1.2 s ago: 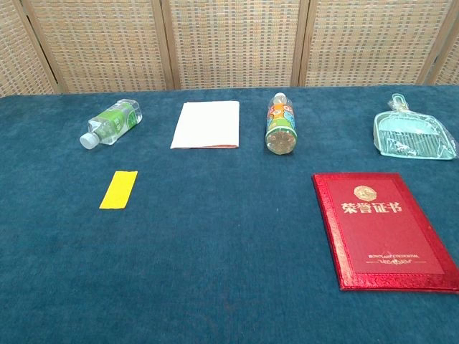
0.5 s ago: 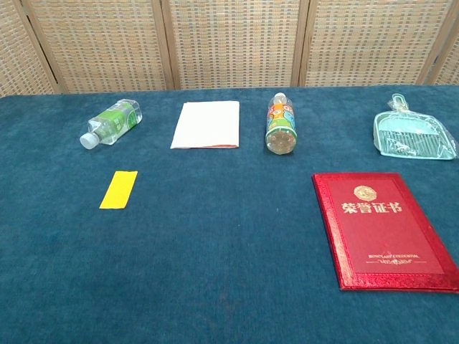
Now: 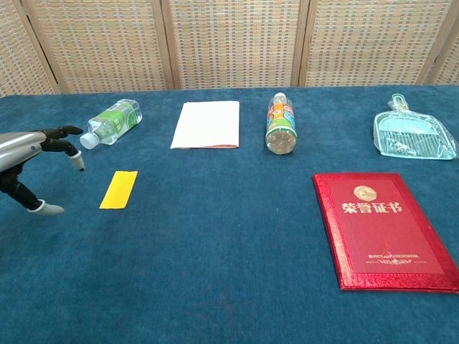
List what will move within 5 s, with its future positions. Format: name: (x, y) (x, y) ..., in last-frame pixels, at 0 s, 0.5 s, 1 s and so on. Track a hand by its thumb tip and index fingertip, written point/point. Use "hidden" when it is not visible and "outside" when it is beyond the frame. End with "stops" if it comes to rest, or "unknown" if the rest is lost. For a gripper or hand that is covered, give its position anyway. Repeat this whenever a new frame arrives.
yellow tape strip: (119, 190) (119, 190) (119, 190) (119, 189) (120, 188) (120, 187) (121, 187) (124, 175) (153, 137) (204, 124) (225, 152)
robot hand: (62, 210)/(82, 169) (93, 204)/(104, 180) (105, 212)/(115, 188) (110, 212)/(120, 188) (113, 202)/(122, 180) (114, 198)/(118, 185) (114, 197)/(112, 191) (121, 176)/(118, 171) (152, 124)/(149, 120) (194, 111)/(189, 105) (210, 136)/(203, 128)

